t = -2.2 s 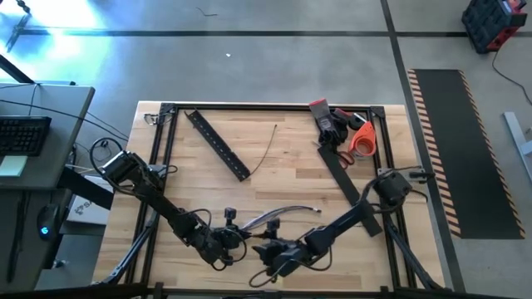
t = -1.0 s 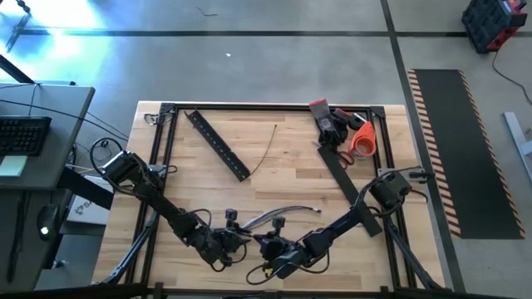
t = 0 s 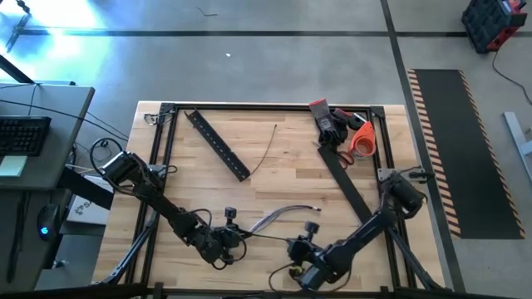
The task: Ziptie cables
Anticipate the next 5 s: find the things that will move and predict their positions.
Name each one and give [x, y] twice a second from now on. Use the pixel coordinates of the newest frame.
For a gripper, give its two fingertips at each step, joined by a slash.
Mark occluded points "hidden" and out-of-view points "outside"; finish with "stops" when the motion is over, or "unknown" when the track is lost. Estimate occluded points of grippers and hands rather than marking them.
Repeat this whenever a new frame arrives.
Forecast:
robot's left gripper: [249, 234]/[249, 234] [250, 233]/[249, 236] [251, 231]/[251, 239] [254, 233]/[253, 241] [256, 237]/[254, 243] [255, 240]/[255, 241] [251, 239]/[251, 239] stops
robot's right gripper: [291, 242]/[292, 242] [289, 240]/[289, 240] [260, 246]/[261, 239] [258, 239]/[259, 238] [257, 239]/[257, 239] [257, 241]/[257, 241] [277, 248]/[277, 248] [279, 250]/[279, 248] [257, 250]/[259, 239] [254, 243]/[255, 238] [262, 243]/[262, 243]

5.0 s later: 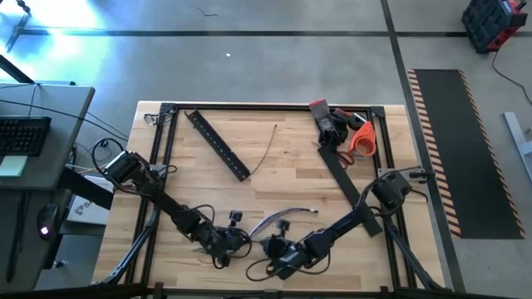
robot's right gripper: [262, 243]/[262, 243] [285, 243]/[285, 243] [264, 251]/[266, 240] [254, 248]/[256, 239] [254, 244]/[254, 243] [254, 244]/[254, 244] [254, 244]/[254, 244] [254, 244]/[254, 244] [263, 245]/[264, 245] [279, 247]/[280, 246] [256, 263]/[257, 249]

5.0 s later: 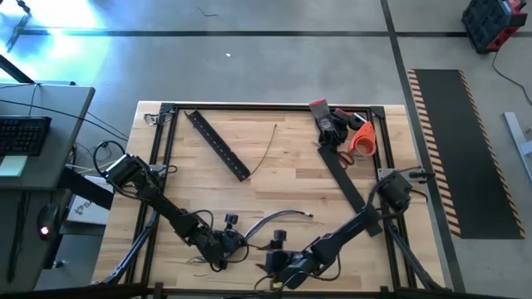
robot's right gripper: [256, 263]/[257, 249] [245, 254]/[247, 247] [245, 250]/[247, 243] [246, 246]/[249, 237] [246, 245]/[247, 242] [244, 246]/[246, 240] [246, 244]/[246, 244] [248, 245]/[248, 245] [266, 246]/[266, 246] [266, 248]/[267, 246] [255, 252]/[258, 242]

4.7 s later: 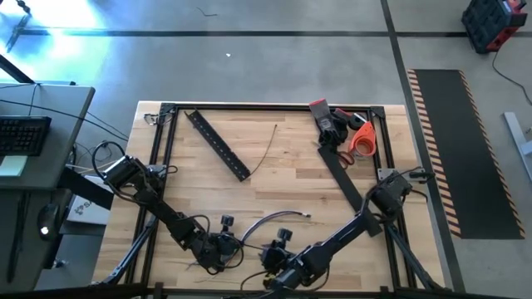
multicolored cable bundle: [247, 233] [246, 233] [246, 233] [245, 232] [243, 230] [239, 227] stops
black zip tie: [266, 251] [266, 245] [266, 240] [266, 246] [267, 251] [260, 250] [258, 255] stops
robot's left gripper: [243, 244]/[243, 245] [244, 243]/[242, 251] [240, 243]/[239, 251] [236, 264]/[234, 270] [230, 254]/[229, 258] [221, 244]/[221, 247] [237, 210]/[238, 214] [266, 142]/[268, 147] [273, 133]/[277, 139] [267, 134]/[270, 139] [271, 142]/[271, 143]
robot's right gripper: [259, 253]/[261, 246] [250, 254]/[253, 244] [258, 241]/[262, 231] [298, 205]/[303, 199] [305, 214]/[307, 210] [302, 225]/[303, 221] [289, 214]/[290, 209] [290, 204]/[291, 200] [293, 203]/[295, 199] [294, 209]/[295, 205] [297, 224]/[298, 220]

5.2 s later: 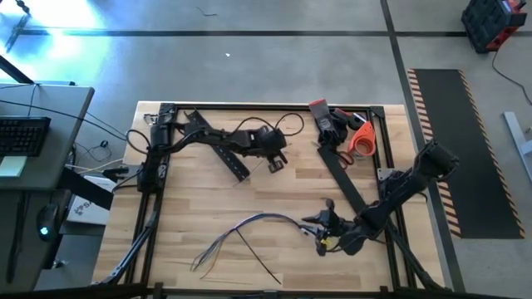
thin dark zip tie: [261, 162] [273, 190] [277, 220] [277, 220] [278, 221] [277, 221] [280, 222] [283, 223] [294, 223] [305, 223] [316, 225]
robot's left gripper: [278, 149]/[278, 149] [288, 190]/[288, 190] [278, 225]/[278, 225] [270, 223]/[270, 223] [264, 222]/[264, 222] [266, 213]/[266, 216] [265, 214]/[266, 220] [265, 215]/[265, 221] [265, 215]/[265, 220] [268, 216]/[269, 217] [272, 213]/[272, 220]
robot's right gripper: [300, 225]/[301, 220] [305, 224]/[307, 219] [286, 242]/[287, 233] [288, 267]/[284, 255] [281, 273]/[276, 262] [288, 269]/[286, 257] [291, 264]/[293, 252] [295, 259]/[300, 250] [302, 254]/[302, 254] [322, 241]/[322, 241] [336, 251]/[336, 251]

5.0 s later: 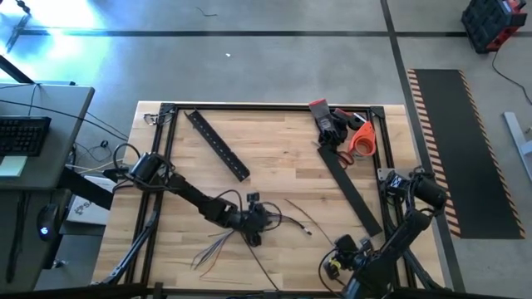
thin dark zip tie: [316, 225] [303, 228] [285, 225] [272, 224] [275, 229] [275, 229] [274, 228] [267, 228] [270, 225] [270, 223] [275, 220]
robot's left gripper: [272, 213]/[272, 220] [273, 214]/[273, 215] [275, 219]/[275, 219] [275, 219]/[275, 221] [268, 222]/[268, 227] [256, 210]/[256, 210] [266, 204]/[266, 204] [270, 198]/[270, 198] [251, 219]/[251, 219] [243, 223]/[243, 223] [246, 224]/[246, 224]
robot's right gripper: [336, 251]/[336, 251] [325, 256]/[325, 256] [302, 250]/[302, 250] [288, 248]/[288, 248] [297, 253]/[297, 253] [296, 251]/[296, 251] [289, 257]/[290, 255] [277, 255]/[278, 247] [262, 247]/[260, 238] [257, 251]/[254, 244] [258, 244]/[258, 244]

